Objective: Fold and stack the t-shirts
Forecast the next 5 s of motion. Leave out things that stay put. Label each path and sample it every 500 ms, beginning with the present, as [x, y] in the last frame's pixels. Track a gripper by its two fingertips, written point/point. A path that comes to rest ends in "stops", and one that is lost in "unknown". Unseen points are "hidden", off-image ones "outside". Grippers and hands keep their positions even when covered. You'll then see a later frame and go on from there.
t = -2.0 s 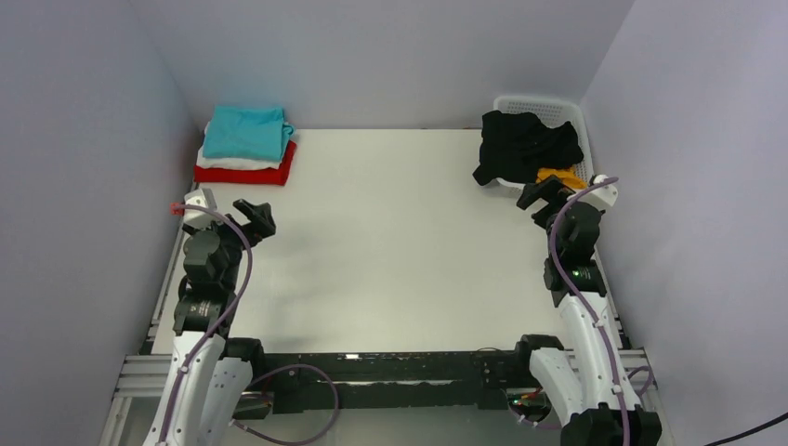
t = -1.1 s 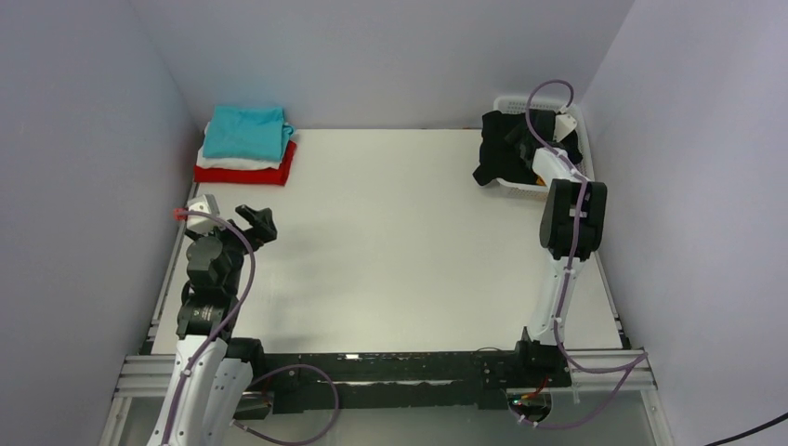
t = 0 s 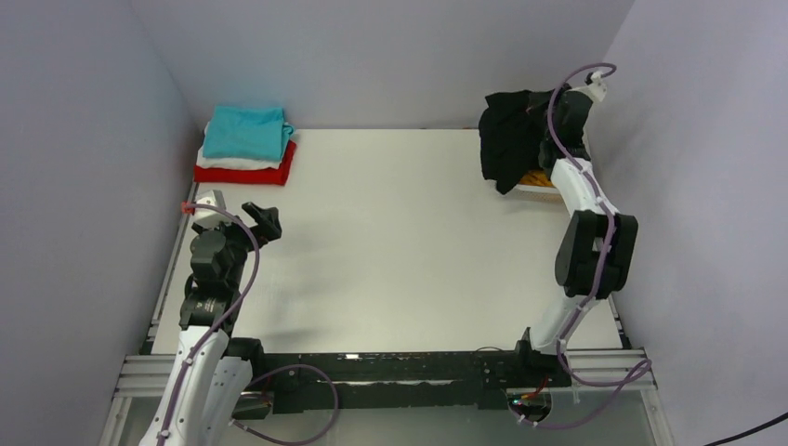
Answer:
black t-shirt: [520, 136] [412, 145] [381, 228] [380, 230] [382, 231] [385, 233] [388, 233] [387, 210] [349, 188] [356, 218] [378, 267]
robot's left gripper: [242, 219]/[274, 208] [241, 222]/[271, 208] [264, 233]/[291, 219] [286, 238]/[311, 222] [301, 209]/[324, 194] [317, 211]/[334, 204] [340, 206]/[340, 206] [289, 166]/[289, 166] [165, 136]/[165, 136] [134, 96]/[134, 96] [263, 159]/[296, 152]
robot's right gripper: [531, 96]/[532, 96] [419, 104]/[419, 103] [423, 187]/[453, 190] [390, 214]/[415, 194] [389, 197]/[390, 196] [413, 192]/[414, 192] [428, 193]/[429, 193] [476, 166]/[477, 166] [509, 114]/[510, 114] [508, 73]/[510, 72] [422, 159]/[451, 153]

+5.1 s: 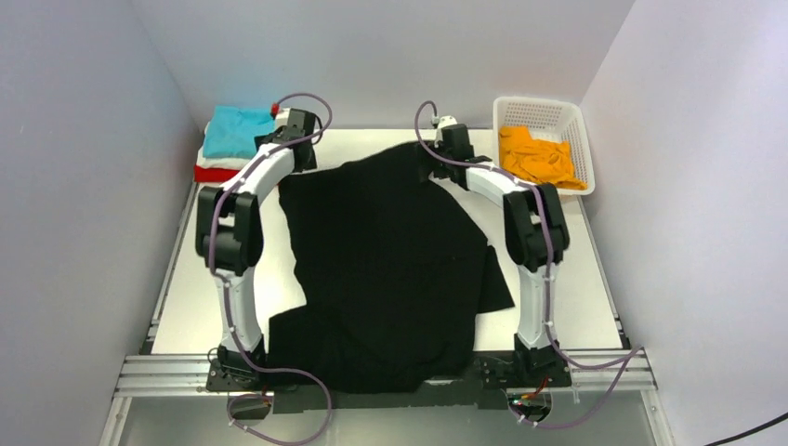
black t-shirt: [382, 274] [382, 274] [382, 274] [384, 263] [391, 254] [394, 255] [392, 252] [390, 241] [394, 225] stops
robot's left gripper: [267, 171]/[299, 165] [301, 157]/[333, 151] [324, 191]/[351, 185] [315, 226]/[342, 215] [345, 277]/[372, 269] [328, 265]/[359, 260] [315, 234]/[344, 223] [316, 201]/[342, 188] [319, 184]/[345, 174] [302, 193]/[333, 182] [256, 284]/[279, 258]
robot's right gripper: [420, 171]/[449, 164] [445, 174]/[479, 179] [449, 261]/[478, 276] [437, 194]/[463, 210] [416, 140]/[439, 153] [415, 158]/[443, 163] [424, 236]/[455, 239] [443, 206]/[473, 213] [448, 195]/[479, 198] [439, 192]/[474, 192] [459, 207]/[492, 215]

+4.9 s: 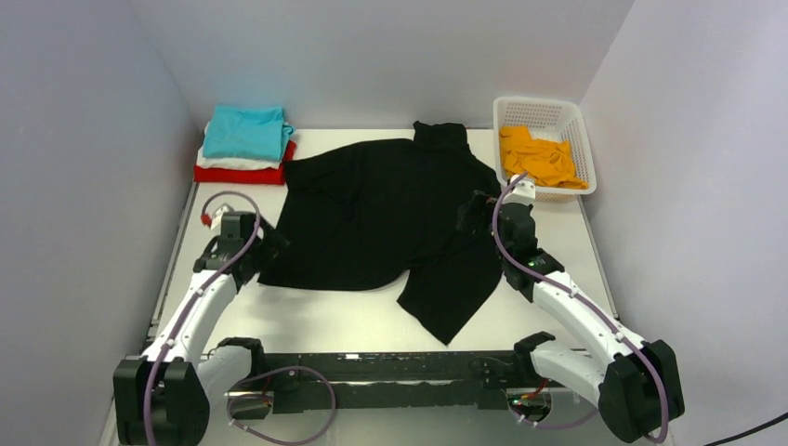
black t-shirt: [394, 225] [394, 225] [394, 225] [393, 228] [392, 229] [392, 237] [391, 240] [390, 242] [389, 239] [392, 230] [393, 222]
robot's left gripper: [257, 267]/[283, 243] [266, 274]/[276, 260] [272, 265]/[272, 265] [270, 283]/[270, 283] [271, 283]/[271, 283] [265, 293]/[265, 293] [264, 303]/[264, 303] [270, 311]/[270, 311] [252, 294]/[252, 294] [262, 270]/[262, 270] [264, 252]/[264, 252]
robot's right gripper: [460, 208]/[493, 215] [459, 207]/[492, 217] [456, 211]/[490, 218] [420, 306]/[452, 297] [438, 322]/[449, 320] [475, 336]/[476, 336] [482, 337]/[482, 337] [487, 315]/[487, 315] [489, 312]/[490, 312] [476, 266]/[477, 266] [477, 230]/[477, 230]

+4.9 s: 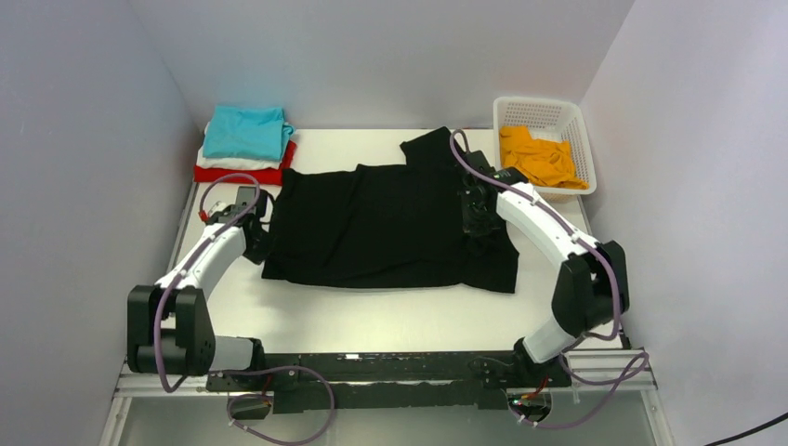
black t-shirt: [393, 223] [394, 218] [394, 218] [394, 218] [394, 218] [394, 218] [399, 223] [410, 246] stops
robot's left gripper: [264, 255]/[264, 255] [256, 263]/[269, 244] [250, 239]/[272, 210] [295, 250]/[324, 234] [293, 252]/[322, 236] [296, 247]/[325, 231] [322, 250]/[350, 238] [324, 274]/[354, 263] [286, 264]/[319, 250] [287, 288]/[318, 271] [300, 248]/[329, 232]
robot's right gripper: [475, 235]/[475, 235] [466, 212]/[473, 211] [454, 214]/[488, 213] [431, 238]/[461, 243] [411, 198]/[438, 205] [436, 202]/[467, 209] [451, 236]/[481, 248] [470, 269]/[501, 285] [467, 251]/[500, 262] [466, 256]/[499, 266] [469, 257]/[502, 267]

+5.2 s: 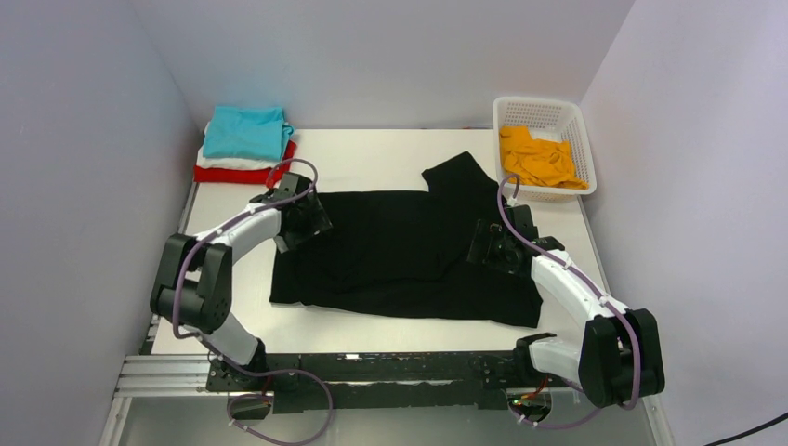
black t-shirt: [411, 249] [411, 249] [411, 249] [401, 253] [392, 257] stops
robot's left gripper: [296, 246]/[326, 231] [253, 300]/[278, 275] [278, 290]/[279, 290] [254, 296]/[254, 296] [236, 314]/[258, 284] [232, 215]/[256, 188] [250, 203]/[266, 189] [262, 214]/[269, 208] [267, 215]/[267, 215] stops
robot's right gripper: [470, 257]/[503, 267] [472, 257]/[505, 266] [472, 260]/[505, 270] [480, 269]/[514, 280] [479, 264]/[513, 275] [451, 171]/[484, 178] [433, 142]/[462, 147] [429, 148]/[458, 152] [426, 142]/[455, 145] [427, 158]/[453, 159] [435, 165]/[453, 164]

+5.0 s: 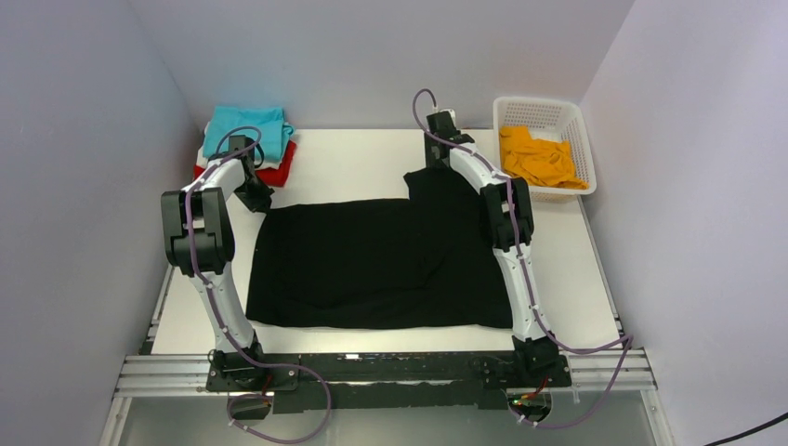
black t-shirt: [392, 257] [392, 257] [389, 251] [385, 248] [383, 253] [380, 263] [378, 269] [378, 269] [378, 269] [371, 263] [364, 241]
robot's left gripper: [268, 211]/[268, 211] [268, 209]/[268, 209] [267, 187]/[267, 187] [271, 197]/[271, 197] [269, 205]/[269, 205] [267, 213]/[267, 213] [258, 221]/[260, 220] [223, 218]/[250, 193] [298, 217]/[324, 202] [285, 236]/[307, 216] [310, 246]/[333, 227]
robot's right gripper: [435, 165]/[452, 164] [439, 171]/[441, 171] [443, 155]/[444, 155] [445, 169]/[446, 169] [439, 189]/[440, 189] [450, 222]/[451, 222] [447, 261]/[448, 261] [434, 292]/[468, 285] [433, 270]/[467, 276] [442, 263]/[472, 278] [421, 183]/[447, 198]

